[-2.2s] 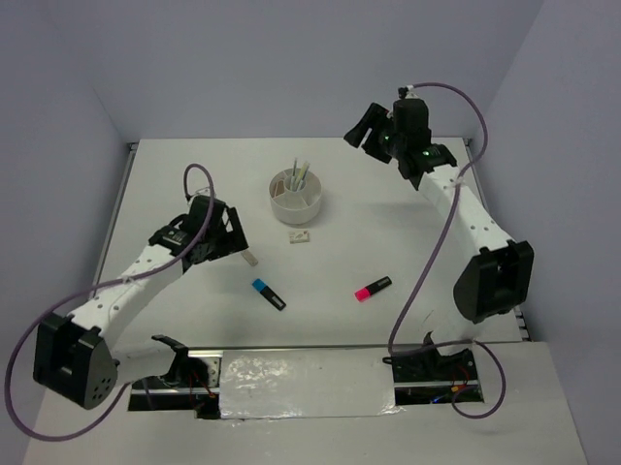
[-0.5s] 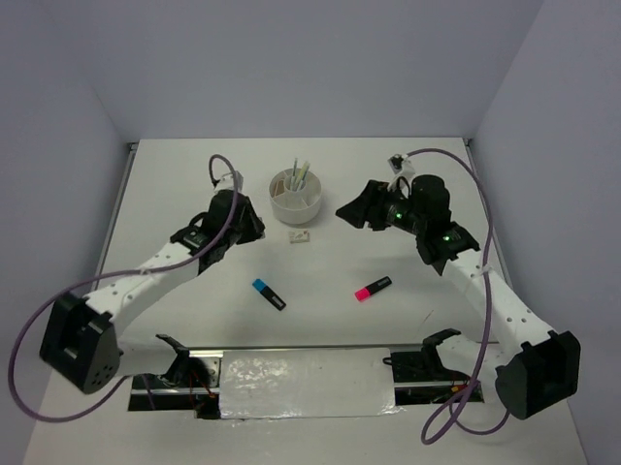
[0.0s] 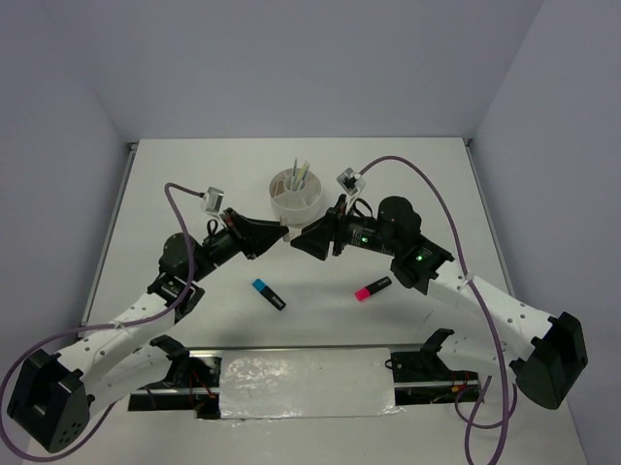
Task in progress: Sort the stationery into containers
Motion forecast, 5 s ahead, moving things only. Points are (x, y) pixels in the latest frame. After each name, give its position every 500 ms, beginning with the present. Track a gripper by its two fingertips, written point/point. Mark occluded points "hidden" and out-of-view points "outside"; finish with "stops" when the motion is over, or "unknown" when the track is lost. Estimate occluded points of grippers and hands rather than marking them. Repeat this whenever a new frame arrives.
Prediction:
beige eraser stick: (285, 231) (283, 234) (282, 236) (282, 238) (282, 237) (297, 222) (329, 191) hidden (316, 160) (309, 161) (308, 162)
robot's left gripper: (283, 224)/(286, 226) (282, 227)/(282, 231) (283, 231)/(283, 234) (282, 235)/(282, 240) (282, 234)/(282, 238) (278, 218)/(283, 232) (203, 189)/(235, 178) (184, 236)/(219, 235) (188, 235)/(223, 237) stops
robot's right gripper: (291, 241)/(301, 231) (288, 248)/(294, 237) (283, 250)/(287, 239) (283, 253)/(285, 242) (278, 247)/(279, 241) (280, 241)/(281, 236) (337, 176)/(343, 174) (334, 162)/(339, 159) (315, 167)/(320, 164) (310, 169)/(315, 166) (308, 172)/(313, 169)

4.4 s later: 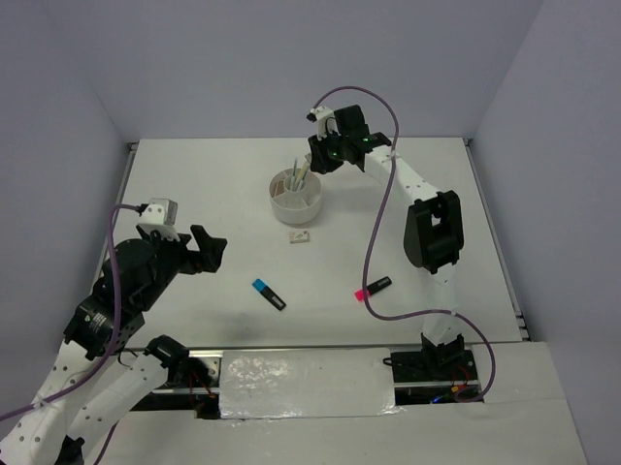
robot's left gripper: (191, 235)/(225, 239) (192, 236)/(226, 239) (193, 235)/(227, 240) (193, 235)/(226, 240) (193, 235)/(226, 240) (193, 235)/(226, 240) (188, 235)/(223, 237) (168, 241)/(205, 236) stops
robot's right gripper: (311, 169)/(316, 166) (309, 172)/(313, 170) (308, 172)/(312, 169) (306, 175)/(311, 172) (305, 175)/(311, 171) (310, 176)/(316, 172) (338, 163)/(349, 161) (291, 221)/(322, 216) (285, 242)/(315, 237) (285, 240)/(313, 236) (289, 237)/(311, 234)

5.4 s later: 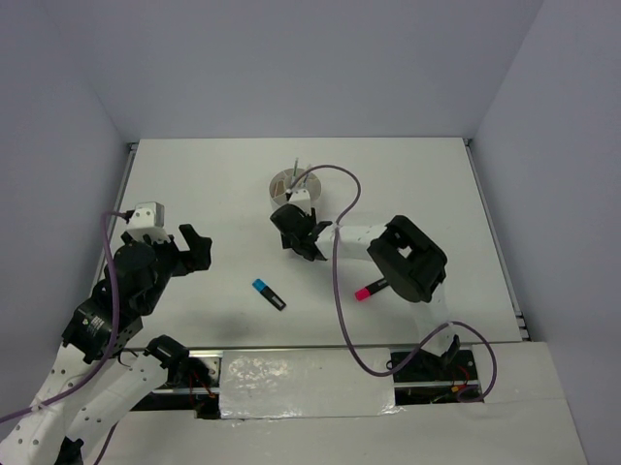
small white staple box: hidden hidden hidden hidden (291, 242) (292, 243) (293, 244) (285, 228) (278, 211) hidden hidden
robot's left gripper: (173, 241)/(209, 238) (173, 241)/(209, 238) (172, 241)/(208, 238) (173, 240)/(209, 238) (219, 227)/(247, 220) (274, 238)/(285, 230) (295, 245)/(297, 244) (279, 220)/(281, 219) (276, 195)/(278, 193) (284, 200)/(285, 197) (288, 200)/(290, 197)
robot's right gripper: (290, 236)/(307, 234) (296, 239)/(312, 231) (314, 207)/(326, 195) (318, 206)/(328, 194) (297, 239)/(305, 222) (288, 258)/(294, 236) (286, 257)/(292, 235) (303, 240)/(329, 212) (350, 225)/(384, 214) (353, 233)/(386, 220) (354, 236)/(387, 222)

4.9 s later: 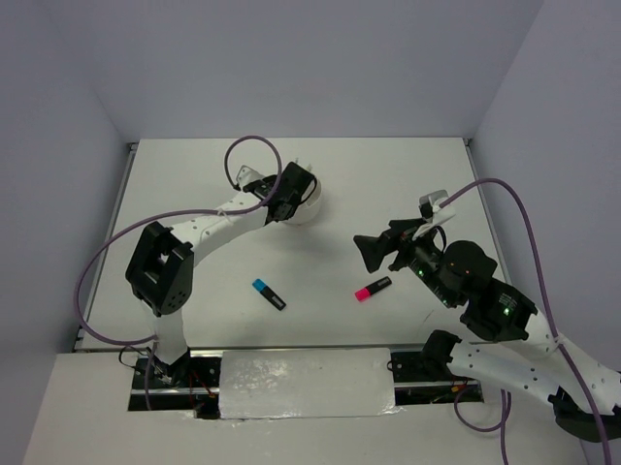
robot's left gripper: (289, 202)/(290, 199) (287, 199)/(289, 195) (286, 206)/(294, 187) (271, 196)/(287, 168) (199, 217)/(227, 196) (172, 250)/(207, 243) (195, 277)/(225, 260) (249, 296)/(275, 277) (262, 307)/(281, 293) (271, 303)/(279, 298) (277, 298)/(286, 296)
robot's right gripper: (355, 235)/(387, 221) (354, 239)/(386, 224) (350, 242)/(382, 225) (329, 247)/(362, 239) (296, 289)/(323, 274) (261, 307)/(284, 289) (275, 285)/(302, 269) (320, 256)/(352, 248) (331, 256)/(364, 247) (339, 252)/(371, 244) (320, 259)/(349, 251)

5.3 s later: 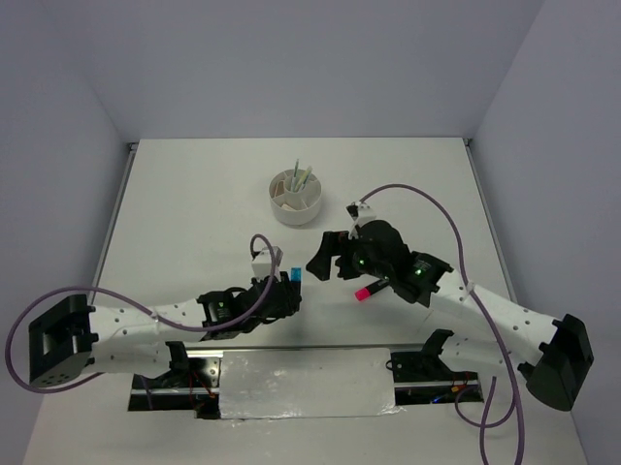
blue-capped black highlighter: (296, 286) (304, 287) (314, 271) (327, 230) (322, 210) (316, 191) stops
robot's left gripper: (290, 295)/(299, 296) (301, 290)/(309, 292) (289, 285)/(316, 291) (245, 270)/(280, 271) (211, 261)/(247, 265) (211, 260)/(247, 265) (223, 262)/(258, 271) (295, 276)/(323, 298) (334, 277)/(361, 296) (299, 273)/(331, 284) (262, 267)/(294, 277)
robot's right gripper: (308, 265)/(334, 262) (297, 271)/(312, 270) (303, 265)/(307, 264) (334, 196)/(340, 197) (323, 167)/(328, 168) (319, 176)/(326, 178) (326, 164)/(349, 172) (388, 203)/(416, 214) (387, 254)/(414, 269) (387, 274)/(412, 293) (377, 270)/(402, 291)

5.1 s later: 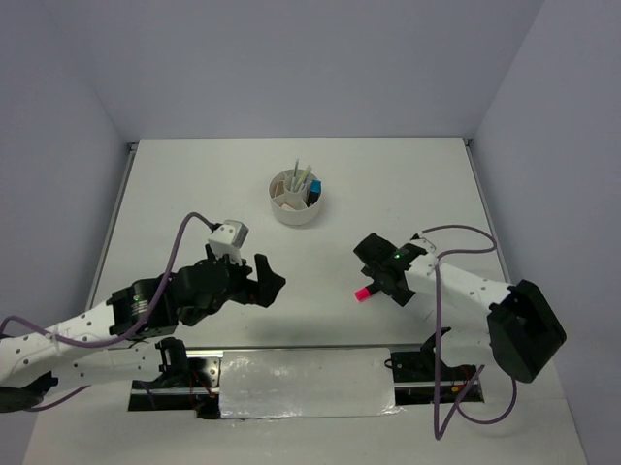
pink-capped black highlighter: (374, 289) (371, 287) (367, 283) (362, 263) (356, 259) (354, 255) (351, 253) (349, 254) (342, 256) (340, 257) (332, 257)
robot's left gripper: (252, 269)/(284, 278) (245, 279)/(276, 288) (256, 287)/(285, 295) (303, 266)/(331, 278) (320, 262)/(344, 275) (329, 260)/(350, 272) (334, 260)/(349, 271) (327, 266)/(344, 278) (330, 265)/(336, 270) (330, 265)/(335, 270) (319, 268)/(324, 273)
robot's right gripper: (375, 275)/(399, 294) (373, 282)/(386, 293) (370, 277)/(375, 284) (364, 255)/(367, 264) (357, 251)/(360, 259) (352, 246)/(355, 254) (348, 244)/(352, 252) (346, 245)/(350, 253) (342, 248)/(346, 256) (339, 242)/(349, 257) (366, 241)/(386, 252)

